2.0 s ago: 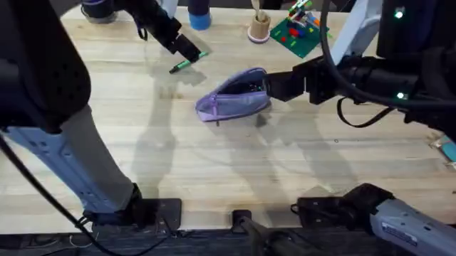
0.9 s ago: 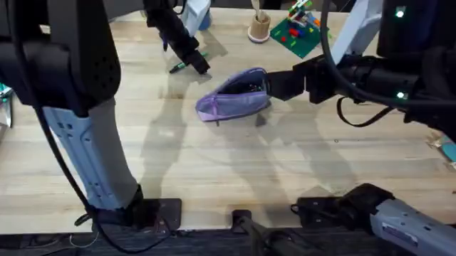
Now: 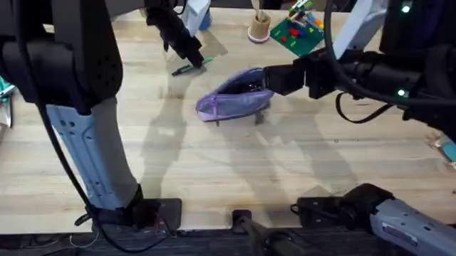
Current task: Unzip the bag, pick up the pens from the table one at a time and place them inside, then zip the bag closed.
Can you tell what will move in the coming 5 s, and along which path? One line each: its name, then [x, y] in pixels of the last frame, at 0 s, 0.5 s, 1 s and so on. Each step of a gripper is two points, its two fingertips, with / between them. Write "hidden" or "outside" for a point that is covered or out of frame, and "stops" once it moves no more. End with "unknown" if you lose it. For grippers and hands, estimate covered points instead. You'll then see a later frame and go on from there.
green pen with black grip: [192, 67] [189, 72] [190, 54] [194, 48] [185, 46] [180, 59] [211, 60] [243, 61] [252, 73] [247, 90] [243, 95]
robot's left gripper: [200, 63]/[200, 63] [197, 68]/[197, 68] [199, 50]/[199, 50] [205, 43]/[205, 43] [198, 41]/[198, 41] [184, 60]/[185, 60] [212, 61]/[212, 61] [260, 53]/[260, 53] [271, 67]/[272, 67] [258, 90]/[258, 90] [244, 96]/[244, 96]
robot's right gripper: [268, 69]/[303, 57] [288, 63]/[327, 51] [301, 86]/[340, 75] [310, 85]/[349, 77] [318, 75]/[359, 68] [322, 72]/[365, 65] [321, 77]/[365, 69] [330, 81]/[375, 73] stops

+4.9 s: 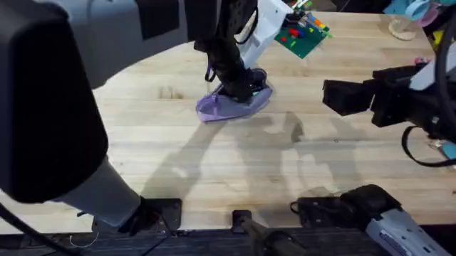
robot's left gripper: [244, 96]/[244, 96] [238, 84]/[250, 102] [236, 80]/[251, 105] [237, 50]/[248, 85] [191, 51]/[205, 89] [179, 76]/[194, 113] [173, 87]/[189, 118] [177, 91]/[191, 120] stops
robot's right gripper: [330, 81]/[375, 73] [330, 81]/[375, 73] [330, 81]/[375, 73] [330, 81]/[375, 73] [325, 82]/[369, 73] [318, 84]/[358, 76] [308, 88]/[345, 82] [290, 96]/[324, 91] [242, 104]/[275, 103] [233, 108]/[265, 117] [221, 108]/[253, 116]

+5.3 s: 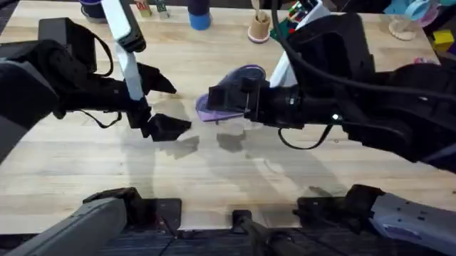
robot's left gripper: [177, 91]/[190, 120] [177, 91]/[190, 120] [177, 91]/[190, 120] [177, 91]/[190, 120] [177, 91]/[190, 120] [177, 91]/[190, 120] [177, 91]/[190, 120] [177, 91]/[190, 120] [177, 91]/[190, 120] [178, 84]/[191, 114] [192, 83]/[201, 111]
robot's right gripper: [214, 105]/[246, 112] [210, 101]/[243, 110] [200, 96]/[231, 107] [196, 94]/[226, 105] [197, 95]/[222, 106] [203, 98]/[217, 104] [210, 101]/[210, 101] [209, 90]/[209, 90] [212, 87]/[212, 87] stops

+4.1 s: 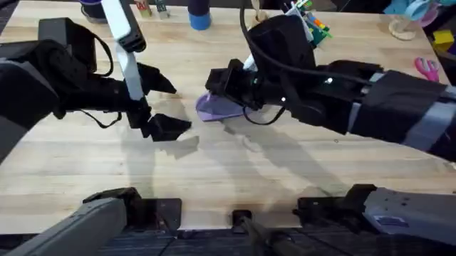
robot's left gripper: [177, 91]/[190, 120] [179, 80]/[193, 111] [193, 83]/[202, 110] [210, 87]/[214, 113] [217, 91]/[219, 104] [218, 97]/[218, 97] stops
robot's right gripper: [212, 87]/[212, 87] [213, 87]/[213, 87] [213, 87]/[213, 87] [213, 87]/[213, 87] [213, 87]/[213, 87] [218, 88]/[218, 88] [244, 79]/[244, 79] [268, 68]/[268, 68] [284, 73]/[284, 73] [282, 87]/[282, 87] [285, 64]/[291, 70]

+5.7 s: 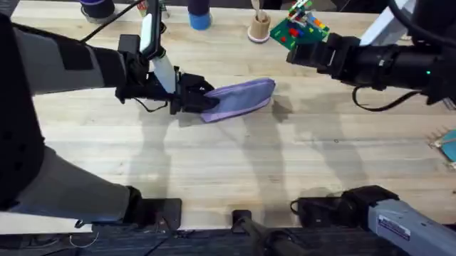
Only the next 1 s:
robot's left gripper: [219, 96]/[219, 99] [217, 83]/[220, 111] [201, 76]/[213, 104]
robot's right gripper: [292, 59]/[320, 68] [293, 59]/[322, 66] [297, 65]/[329, 65]

